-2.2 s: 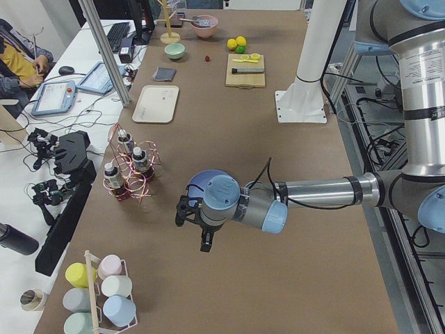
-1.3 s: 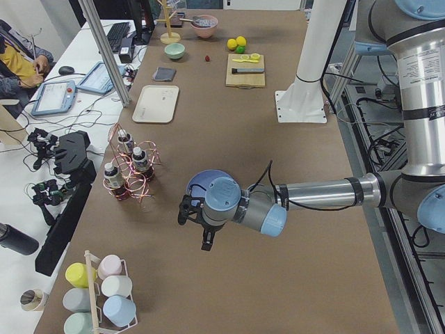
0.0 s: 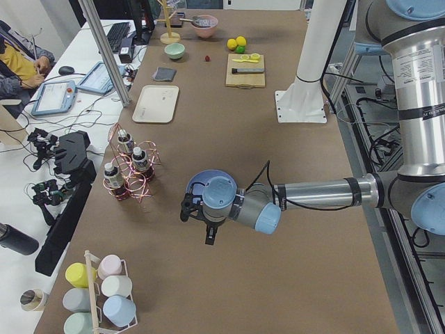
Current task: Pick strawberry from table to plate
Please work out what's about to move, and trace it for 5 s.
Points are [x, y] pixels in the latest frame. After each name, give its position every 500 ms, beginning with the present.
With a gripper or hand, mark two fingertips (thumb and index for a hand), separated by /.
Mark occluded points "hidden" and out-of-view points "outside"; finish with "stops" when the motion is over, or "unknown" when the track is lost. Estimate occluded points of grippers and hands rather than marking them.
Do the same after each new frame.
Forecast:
blue plate: [212, 186] [212, 186] [212, 186] [212, 185] [212, 180] [208, 148] [205, 120] [212, 110] [220, 101] [223, 98] [223, 98]
left gripper: [209, 244]/[210, 239] [206, 238]/[206, 234] [204, 233]/[204, 229] [205, 227]/[205, 223] [205, 217]/[206, 215] [204, 180]/[205, 178] [207, 146]/[207, 144] [215, 132]/[216, 130] [225, 121]/[225, 119] [228, 117]/[228, 115] [227, 118]/[227, 115]
right gripper: outside outside outside outside outside [221, 15]/[221, 13] [215, 27]/[215, 25] [211, 41]/[211, 39] [208, 55]/[208, 52] [207, 60]/[207, 57] [207, 60]/[207, 58]

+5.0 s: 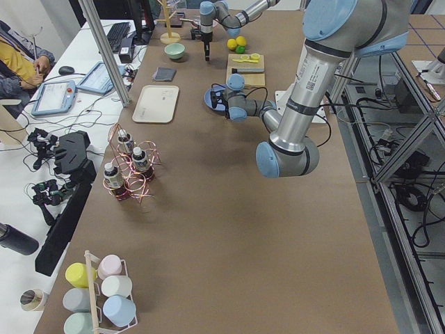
red strawberry: [207, 58] [219, 75] [230, 91] [232, 96] [230, 97] stops
left gripper: [227, 118]/[227, 115] [216, 124]/[217, 120] [205, 129]/[206, 126] [203, 131]/[204, 128] [204, 131]/[205, 128] [202, 139]/[203, 136] [193, 168]/[194, 164] [183, 196]/[185, 192] [181, 218]/[182, 214] [185, 230]/[187, 225] [187, 234]/[188, 229]
right gripper: [207, 60]/[207, 58] [219, 76]/[219, 74] [230, 92]/[230, 90] [232, 97]/[232, 95] [230, 98]/[230, 96] [226, 91]/[226, 89] [217, 60]/[217, 58] [207, 30]/[207, 28] [202, 14]/[202, 12] outside outside
human hand on the left: [40, 77]/[42, 79] outside outside outside outside outside outside outside [34, 89]/[38, 91] stops

